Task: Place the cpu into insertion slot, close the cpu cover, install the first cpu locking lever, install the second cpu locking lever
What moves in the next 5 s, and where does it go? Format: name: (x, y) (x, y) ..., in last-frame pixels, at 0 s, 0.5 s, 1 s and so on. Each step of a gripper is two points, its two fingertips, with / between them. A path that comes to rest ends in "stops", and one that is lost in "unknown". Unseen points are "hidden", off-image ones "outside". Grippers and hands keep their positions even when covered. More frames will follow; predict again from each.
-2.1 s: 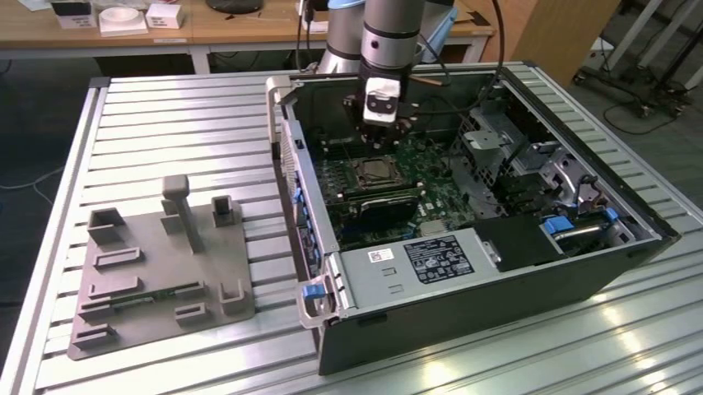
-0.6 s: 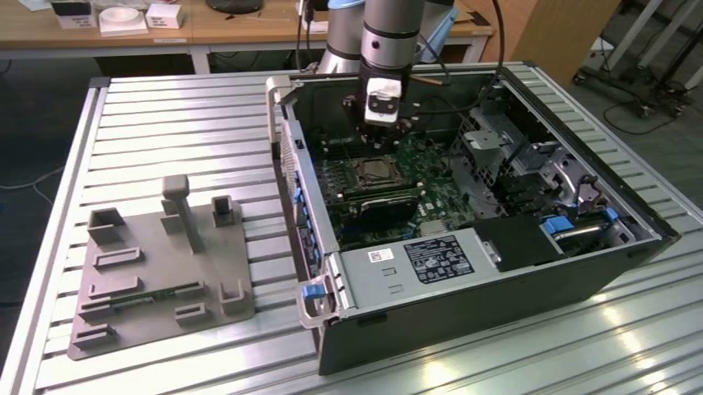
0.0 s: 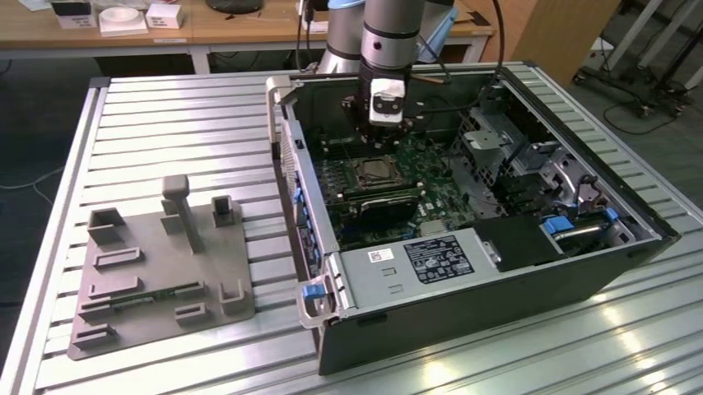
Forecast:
gripper: (372, 156)/(372, 156) (372, 156)/(372, 156) (369, 157)/(369, 156) (366, 157)/(366, 157) (366, 157)/(366, 157) (366, 157)/(366, 157) (364, 157)/(364, 157) (359, 158)/(359, 158) (354, 158)/(354, 158) (347, 160)/(346, 159) (344, 160)/(344, 160)

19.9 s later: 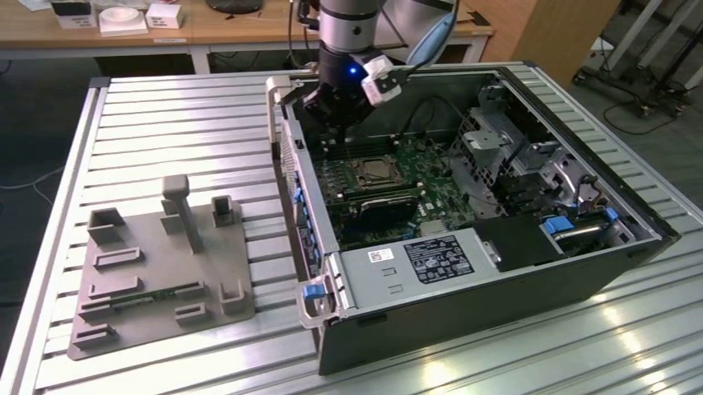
metal CPU locking lever: (347, 147) (350, 146) (360, 147) (368, 148) stops
gripper: (340, 143)/(340, 143) (342, 142)/(342, 142) (344, 142)/(344, 142) (345, 141)/(345, 141) (347, 141)/(347, 141) (349, 141)/(349, 141) (351, 141)/(351, 141) (353, 141)/(353, 141) stops

